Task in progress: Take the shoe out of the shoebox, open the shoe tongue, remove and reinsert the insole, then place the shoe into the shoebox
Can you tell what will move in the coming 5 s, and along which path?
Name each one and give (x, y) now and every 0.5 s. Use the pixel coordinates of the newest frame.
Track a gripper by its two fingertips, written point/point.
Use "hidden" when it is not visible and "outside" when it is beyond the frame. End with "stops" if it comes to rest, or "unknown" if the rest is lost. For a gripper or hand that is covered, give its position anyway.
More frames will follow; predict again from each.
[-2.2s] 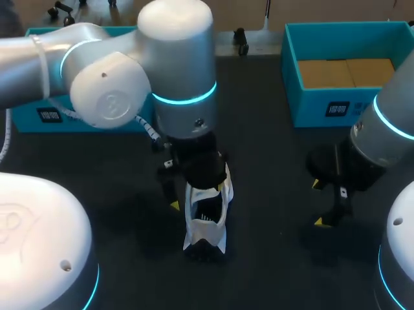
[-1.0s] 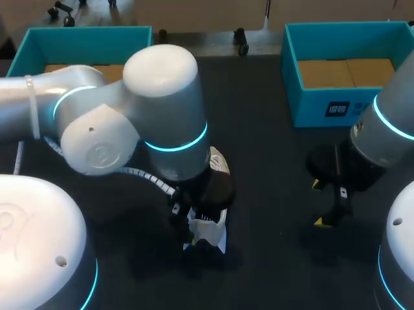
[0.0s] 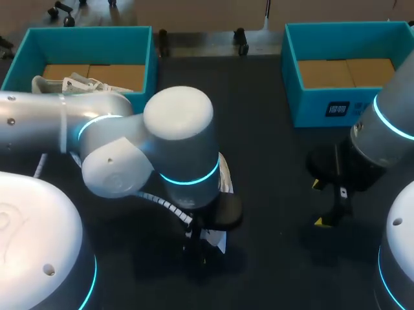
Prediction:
white and beige sneaker: (209, 203) (209, 203) (213, 192) (213, 172) (215, 146) (209, 116) (186, 82) (176, 66) (169, 54) (158, 41) (141, 26)
robot's left gripper: (207, 226)/(201, 260) (206, 235)/(202, 257) (206, 240)/(205, 246) (207, 223)/(206, 229) (205, 193)/(204, 198) (204, 161)/(203, 166) (182, 121)/(181, 125) (177, 111)/(176, 115) (169, 98)/(168, 103) (148, 74)/(147, 78) (126, 58)/(124, 62)

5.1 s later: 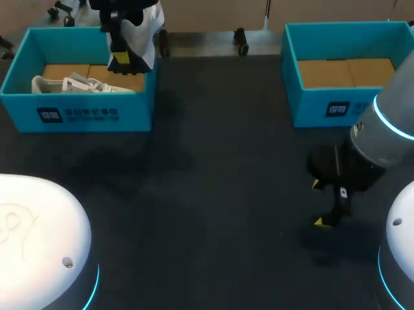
white and beige sneaker: (137, 23) (119, 16) (100, 9) (76, 5) (78, 3) (70, 1) (66, 0) (69, 1) (74, 5) (75, 15) (76, 25)
robot's left gripper: (126, 58)/(125, 62) (123, 55)/(122, 59) (79, 40)/(77, 44) (56, 34)/(54, 38) (59, 30)/(57, 33) (53, 24)/(51, 27) (37, 16)/(34, 19) (25, 14)/(20, 16) (28, 17)/(22, 19) (23, 25)/(17, 25) (34, 33)/(28, 33)

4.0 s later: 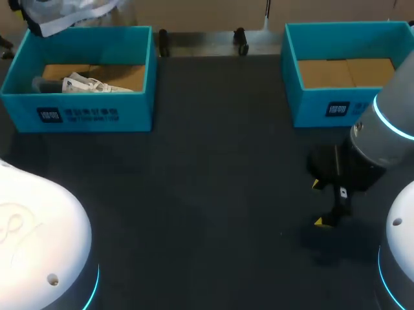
white and beige sneaker: (74, 5) (75, 15) (76, 25) (78, 35) (75, 42) (74, 48) (77, 46) (79, 43) (80, 46) (84, 53) (90, 57)
robot's left gripper: (28, 17)/(22, 19) (23, 25)/(17, 25) (34, 33)/(28, 33) (28, 35)/(22, 34) (23, 40)/(17, 39) (24, 49)/(18, 48) (29, 47)/(24, 46) (31, 44)/(25, 44) (32, 48)/(26, 47) (38, 55)/(32, 55) (45, 59)/(40, 58)

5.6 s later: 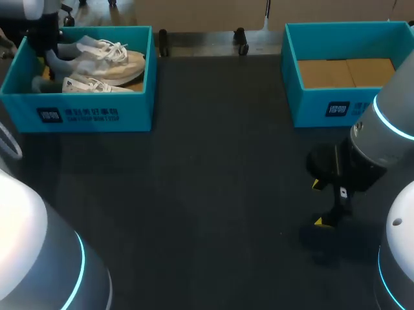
robot's left gripper: (51, 64)/(46, 63) (53, 68)/(48, 67) (56, 70)/(48, 69) (63, 62)/(40, 61) (62, 51)/(34, 50) (51, 51)/(20, 50) (46, 64)/(14, 62) (43, 69)/(11, 68) (45, 71)/(14, 70) (52, 77)/(21, 75) (50, 81)/(20, 80)

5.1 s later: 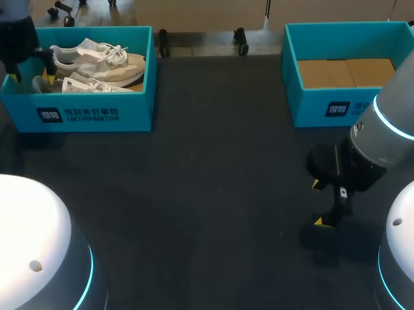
white sneaker with black N logo: (85, 98) (85, 98) (85, 98) (85, 98) (85, 98) (85, 98) (85, 98) (83, 91) (83, 86) (85, 84) (87, 82)
robot's left gripper: (51, 82)/(21, 81) (54, 88)/(26, 87) (54, 92)/(26, 92) (54, 98)/(28, 98) (52, 101)/(30, 101) (47, 103)/(33, 104) (42, 103)/(34, 103) (39, 96)/(33, 97) (38, 90)/(34, 91) (41, 88)/(38, 89) (41, 88)/(38, 89)

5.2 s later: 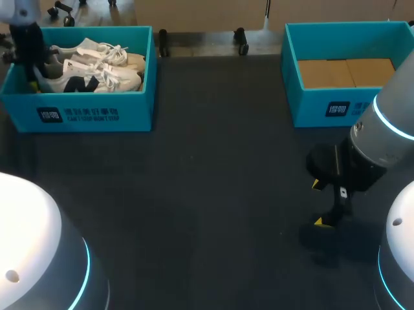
white sneaker with black N logo: (87, 81) (87, 77) (84, 72) (80, 64) (78, 61) (75, 59) (71, 57) (66, 54) (68, 60) (76, 72) (96, 94)
robot's left gripper: (42, 88)/(39, 89) (40, 81)/(37, 82) (37, 78)/(33, 79) (32, 71)/(29, 72) (27, 67)/(23, 68) (27, 67)/(24, 68) (21, 54)/(18, 55) (8, 61)/(4, 62) (10, 73)/(6, 74) (18, 82)/(14, 84) (45, 111)/(40, 112)

